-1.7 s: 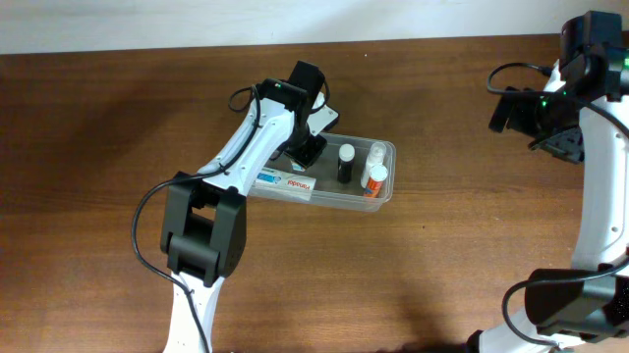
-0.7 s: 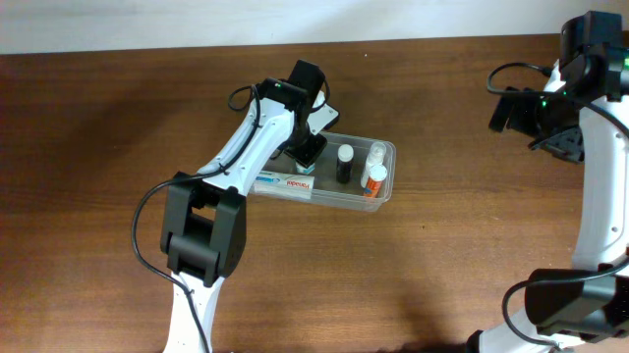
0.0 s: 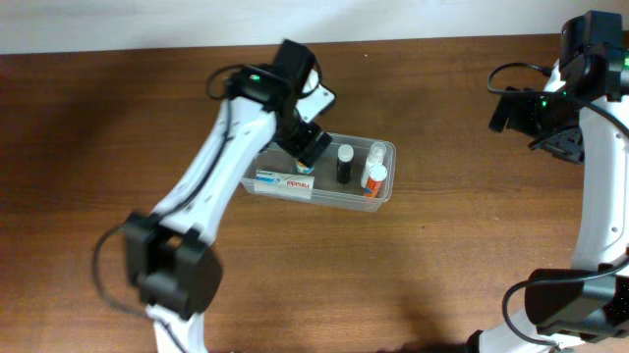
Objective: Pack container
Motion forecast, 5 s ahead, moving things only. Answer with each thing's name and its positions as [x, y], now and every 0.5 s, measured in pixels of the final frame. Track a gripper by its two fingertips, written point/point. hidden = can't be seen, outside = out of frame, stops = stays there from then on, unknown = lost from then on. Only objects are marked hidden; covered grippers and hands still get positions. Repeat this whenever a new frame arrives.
robot's left gripper: [281, 128]/[318, 156] [254, 120]/[300, 151] [266, 140]/[277, 143] [267, 162]/[267, 162] [263, 172]/[263, 172] [262, 181]/[262, 181] [277, 192]/[277, 192] [276, 194]/[276, 194] [265, 181]/[267, 181] [186, 212]/[251, 222] [147, 194]/[220, 199]

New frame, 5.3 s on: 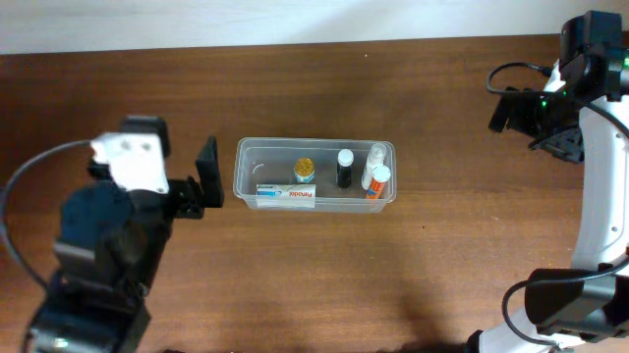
robot's left gripper: [140, 136]/[211, 139] [166, 184]/[226, 196] [160, 211]/[218, 218] [168, 222]/[222, 228] stops
robot's right gripper: [494, 128]/[546, 151] [494, 128]/[546, 151] [494, 128]/[546, 151] [494, 128]/[546, 151] [494, 128]/[546, 151] [494, 128]/[546, 151] [495, 130]/[549, 149] [495, 149]/[563, 160] [544, 189]/[621, 196] [475, 191]/[533, 189] [450, 202]/[506, 190]

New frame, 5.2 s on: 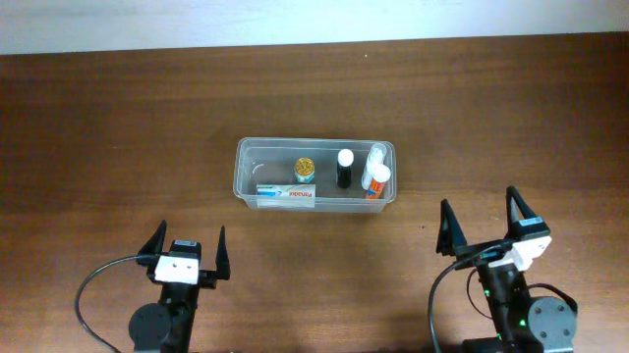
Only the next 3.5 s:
robot's right gripper: [446, 202]/[501, 190] [439, 206]/[491, 197] [435, 216]/[485, 210] stops

